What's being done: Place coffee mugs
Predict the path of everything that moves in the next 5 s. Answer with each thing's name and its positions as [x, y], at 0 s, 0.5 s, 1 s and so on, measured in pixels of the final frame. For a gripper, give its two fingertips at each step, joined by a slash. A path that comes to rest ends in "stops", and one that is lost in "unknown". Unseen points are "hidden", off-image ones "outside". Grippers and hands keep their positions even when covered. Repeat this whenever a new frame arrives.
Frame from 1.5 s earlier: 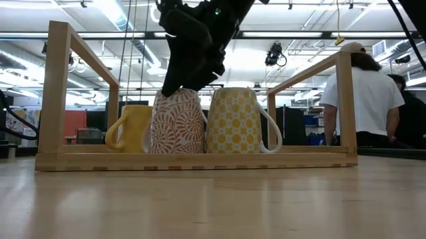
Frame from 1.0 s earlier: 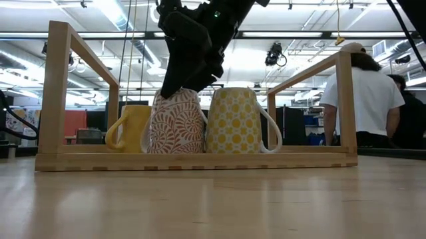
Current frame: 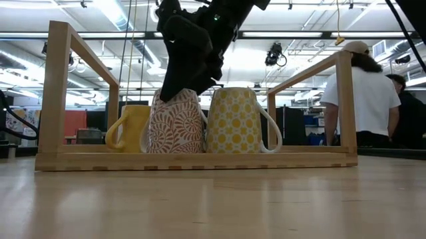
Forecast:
robot's right gripper: [164, 100]/[180, 106] [169, 45]/[181, 59] [189, 3]/[193, 27] [191, 5]/[194, 28] [199, 13]/[200, 33] [199, 12]/[199, 33] stops

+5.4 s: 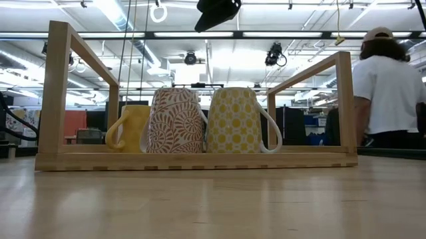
robot's right gripper: [200, 10]/[197, 31] [200, 10]/[197, 31] [200, 10]/[197, 31] [200, 10]/[197, 31] [199, 10]/[197, 31] [199, 10]/[197, 31] [199, 10]/[197, 31] [200, 10]/[197, 31] [200, 10]/[197, 31] outside/[211, 28] outside

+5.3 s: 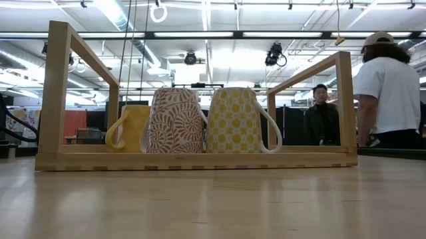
robot's right gripper: outside outside outside outside outside outside outside outside outside [345, 77]/[313, 94] [316, 85]/[304, 98]

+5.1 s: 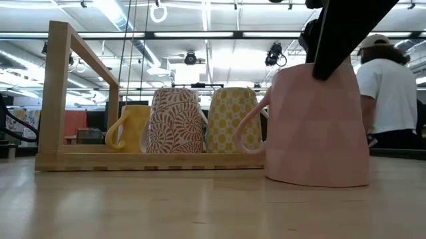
pink mug: [311, 126] [322, 96] [298, 51] [277, 57] [268, 72] [268, 92] [265, 99] [262, 102] stops
robot's right gripper: [316, 84]/[305, 98] [327, 58]/[317, 75] [303, 14]/[303, 43] [270, 17]/[284, 37] [261, 49]/[278, 59] [262, 73]/[279, 79] [259, 80]/[278, 85] [252, 84]/[272, 89] [255, 85]/[269, 88] [256, 85]/[268, 89] [251, 82]/[272, 90]

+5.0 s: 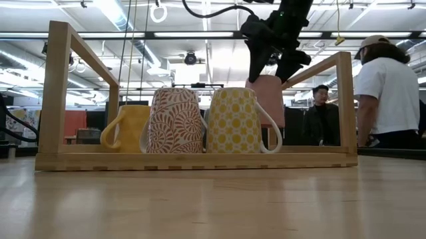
pink mug: [262, 102] [262, 104] [262, 106] [261, 108] [260, 109] [260, 110] [264, 109] [269, 108] stops
robot's left gripper: outside outside outside outside outside outside outside outside [37, 24]/outside [175, 25]/[176, 6] [192, 55]/[192, 51]
robot's right gripper: [251, 82]/[272, 90] [253, 82]/[272, 89] [254, 89]/[272, 94] [254, 90]/[266, 94] stops

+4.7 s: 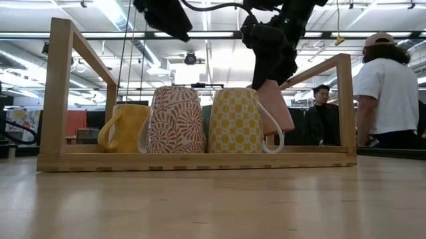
pink mug: [268, 109] [268, 109] [268, 109] [268, 109] [269, 108] [270, 108] [271, 108] [272, 109] [272, 109] [265, 107] [259, 106]
robot's left gripper: [188, 40]/[190, 29] [193, 63]/[192, 59] [223, 85]/[222, 80] [237, 100]/[235, 94] [242, 107]/[240, 102] [245, 109]/[243, 106] [245, 108]/[244, 106] [245, 108]/[245, 108] [244, 109]/[244, 108] [239, 101]/[239, 101] [230, 97]/[231, 97]

